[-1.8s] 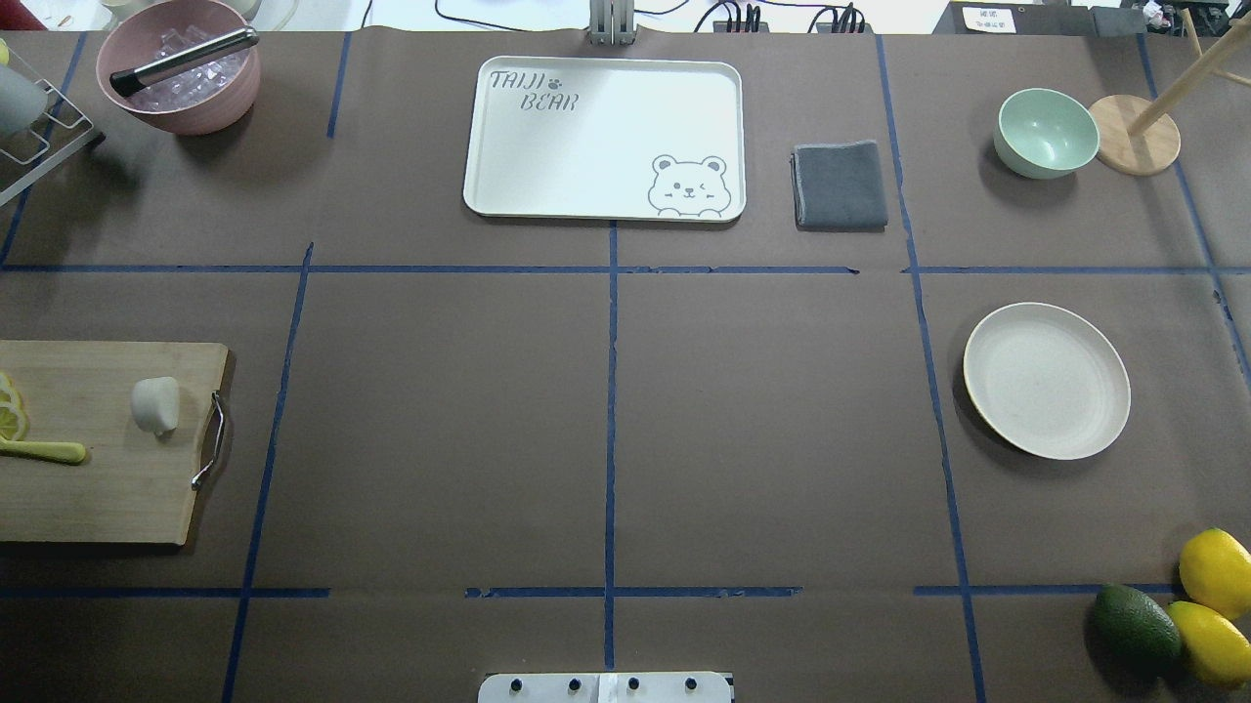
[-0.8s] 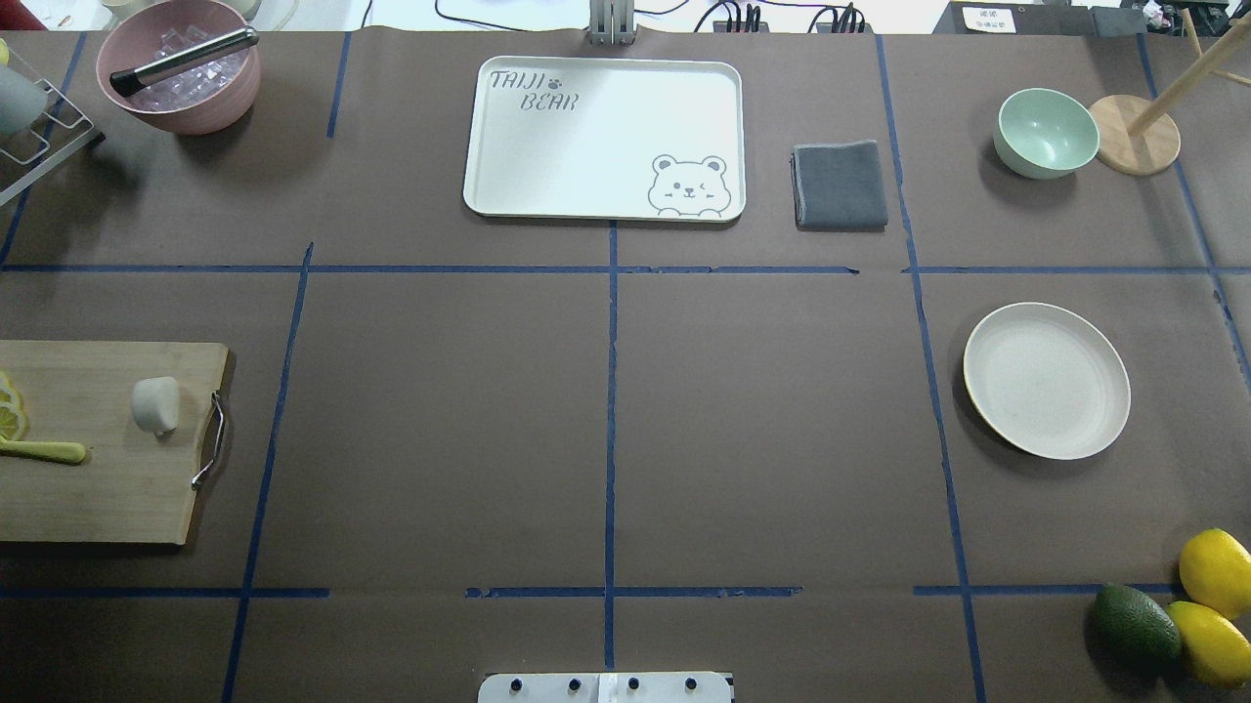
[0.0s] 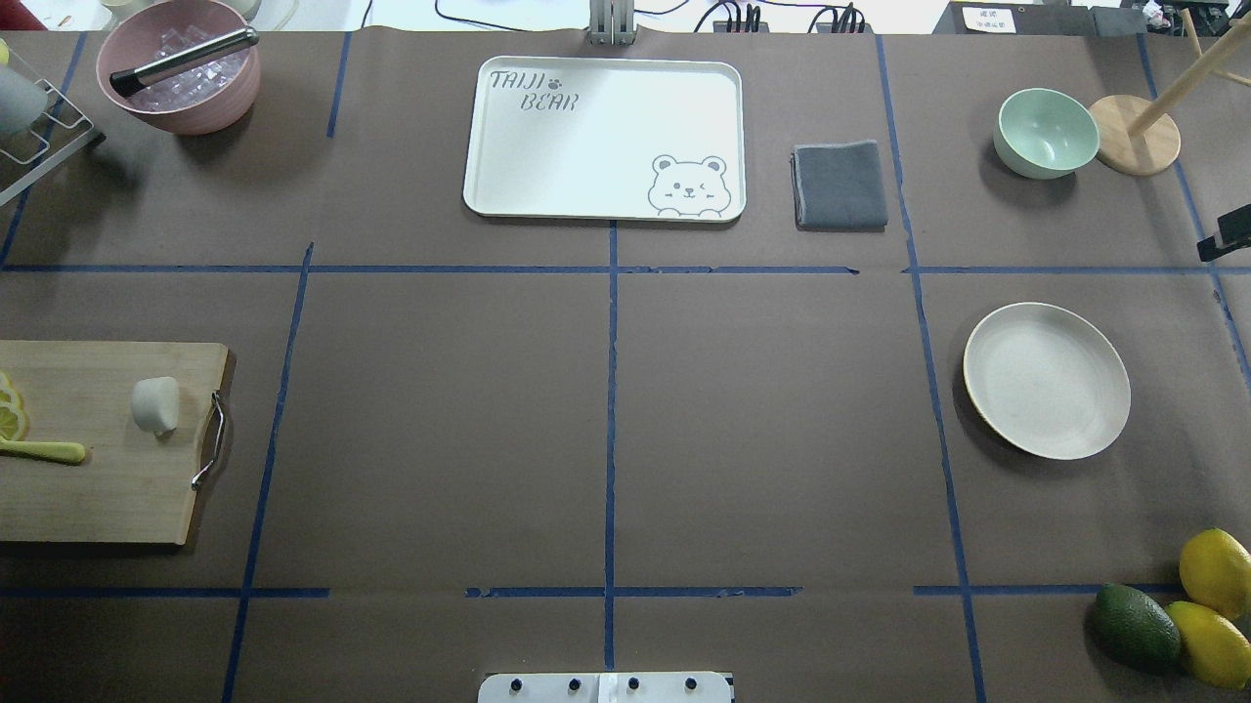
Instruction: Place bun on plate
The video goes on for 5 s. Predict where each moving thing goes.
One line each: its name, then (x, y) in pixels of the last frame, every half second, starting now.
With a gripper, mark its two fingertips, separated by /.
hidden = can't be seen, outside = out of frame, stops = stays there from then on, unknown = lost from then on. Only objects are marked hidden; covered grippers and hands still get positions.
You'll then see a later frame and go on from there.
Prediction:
white round plate: (1046, 381) (1046, 381) (1046, 381) (1046, 381) (1046, 381) (1046, 381) (1037, 384) (931, 338) (758, 324) (638, 367) (611, 391)
robot's right gripper: (1207, 256)/outside (1159, 316)/(1225, 319) (1106, 348)/(1171, 354) (1103, 371)/(1169, 375) (1094, 384)/(1158, 388) (1098, 388)/(1136, 389) (1109, 385)/(1113, 386) (1040, 343)/(1044, 344) (837, 323)/(840, 324) (700, 387)/(703, 388) (689, 398)/(694, 400)

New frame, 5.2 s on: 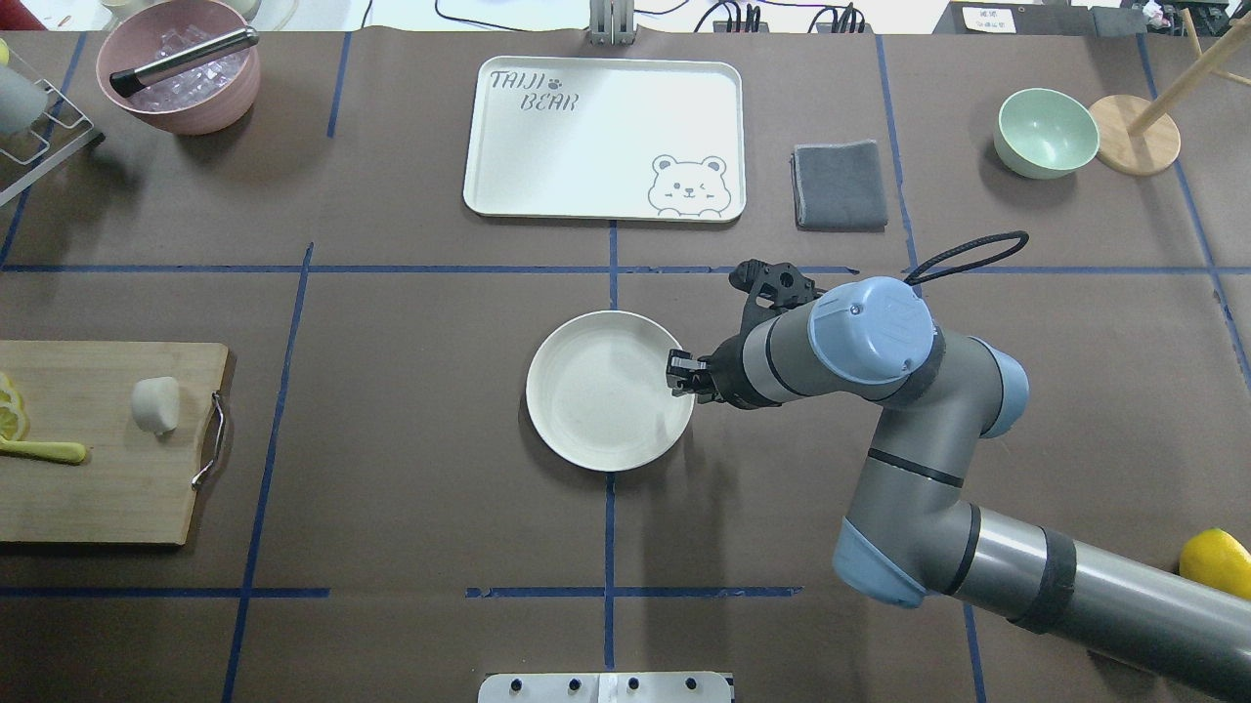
white bun: (156, 404) (156, 404) (156, 404) (156, 404) (156, 404) (156, 404) (158, 407) (160, 408) (188, 400) (297, 359) hidden
robot's left gripper: outside outside outside (54, 381)/(138, 373) (117, 401)/(194, 393) (120, 406)/(193, 398) (133, 408)/(184, 402) (146, 408)/(179, 404) (165, 406)/(187, 404) (297, 355)/(321, 352) (461, 357)/(484, 354)
robot's right gripper: (682, 388)/(696, 392) (690, 327)/(755, 349) (799, 286)/(881, 291) (947, 239)/(1032, 230) (1063, 221)/(1147, 209) (1082, 222)/(1167, 209) (1086, 221)/(1171, 208) (1087, 221)/(1171, 208) (1101, 212)/(1186, 202) (1187, 214)/outside outside

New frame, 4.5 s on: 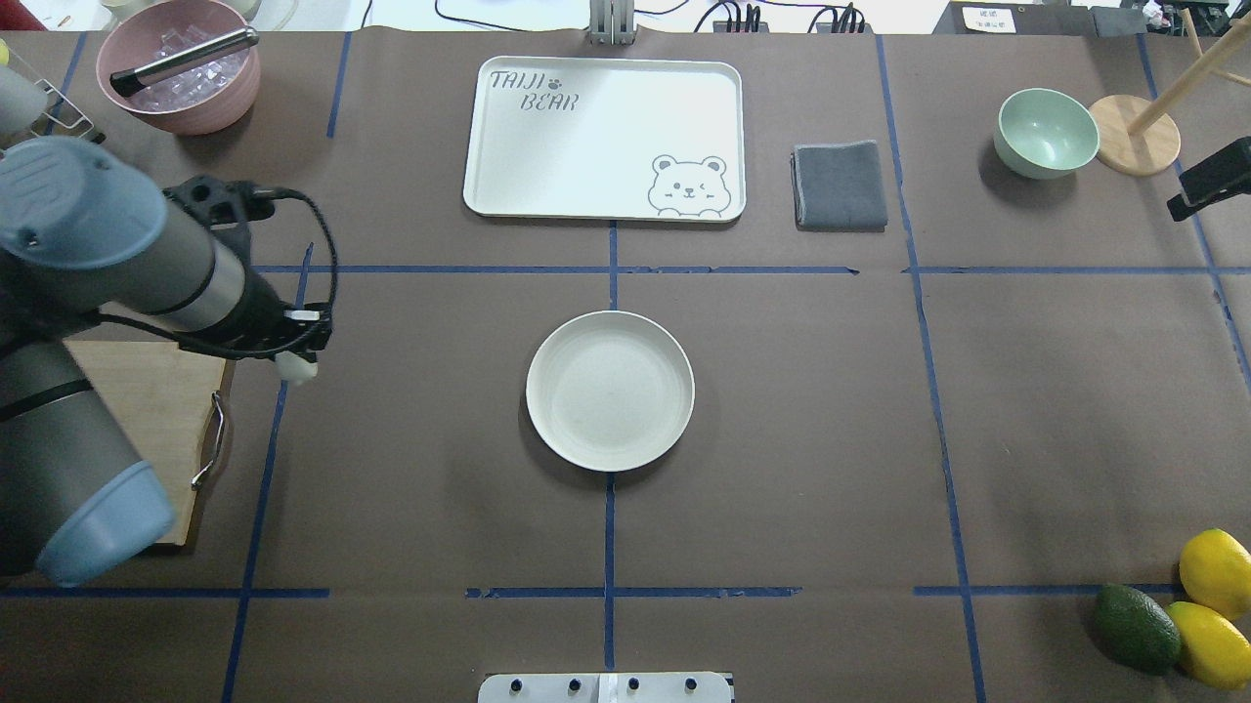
white bun: (297, 359) hidden hidden hidden hidden hidden (608, 396) stops
robot's left gripper: (284, 357)/(309, 354) (450, 356)/(474, 354) (559, 363)/(581, 361) (591, 380)/(612, 378) (597, 394)/(622, 392) (590, 395)/(635, 392) (577, 376)/(652, 373) (478, 314)/(561, 321) (221, 234)/(313, 258) outside/(7, 213) outside
robot's right gripper: (1177, 213)/outside outside outside outside outside outside outside outside outside outside outside

